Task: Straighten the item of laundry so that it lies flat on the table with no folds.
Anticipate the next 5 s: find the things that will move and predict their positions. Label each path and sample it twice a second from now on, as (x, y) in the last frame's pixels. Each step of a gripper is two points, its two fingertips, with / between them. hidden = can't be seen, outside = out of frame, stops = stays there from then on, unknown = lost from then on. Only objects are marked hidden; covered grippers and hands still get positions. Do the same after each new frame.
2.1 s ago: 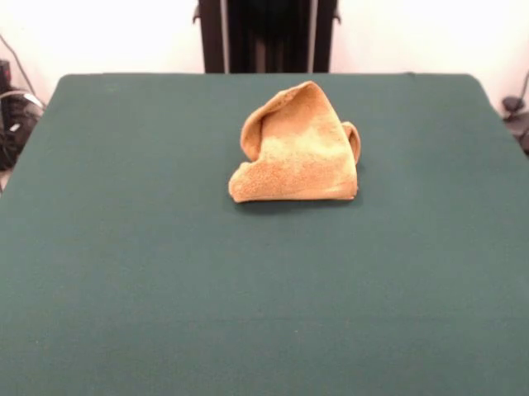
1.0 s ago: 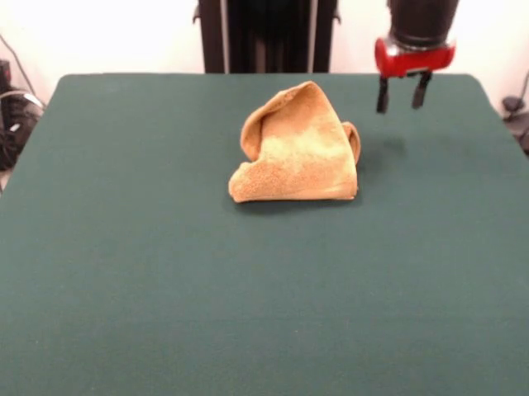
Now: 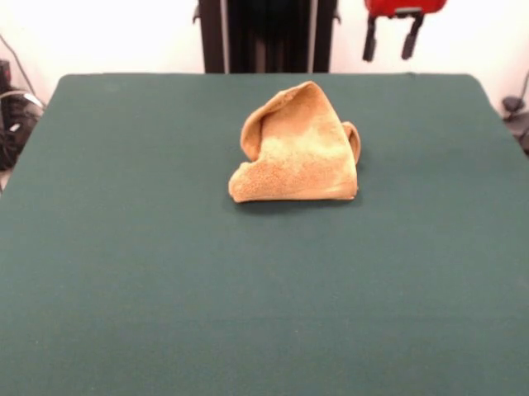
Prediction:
red gripper with black fingers: (367, 60)/(406, 58) (347, 76)/(388, 76) (287, 54)/(327, 57) (264, 53)/(302, 61) (265, 59)/(301, 71) (278, 49)/(312, 61) (276, 54)/(312, 65) (258, 78)/(294, 89) (258, 101)/(293, 111) (286, 79)/(322, 89) (321, 23)/(360, 33)

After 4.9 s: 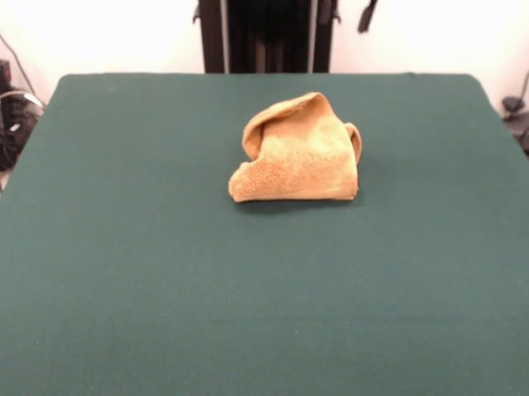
red gripper with black fingers: (324, 23)/(362, 32) (310, 22)/(353, 34) (268, 64)/(310, 73) (273, 101)/(316, 112) (291, 106)/(334, 117) (297, 114)/(338, 124) (296, 117)/(335, 129) (307, 92)/(345, 103) (319, 48)/(360, 60) (309, 43)/(352, 57) (283, 48)/(324, 62)

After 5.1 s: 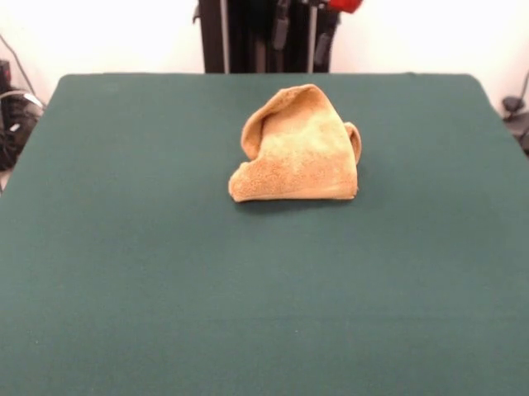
orange towel: (298, 148) (298, 148) (298, 148) (298, 148) (298, 149) (298, 149) (299, 150) (302, 145) (310, 106) (313, 96) (296, 103)
red gripper with black fingers: (278, 49)/(318, 64) (254, 56)/(293, 71) (267, 62)/(306, 77) (263, 75)/(303, 89) (258, 95)/(298, 109) (269, 107)/(308, 120) (285, 103)/(317, 113) (302, 90)/(314, 97) (324, 27)/(332, 33) (326, 8)/(334, 13) (308, 36)/(321, 43)

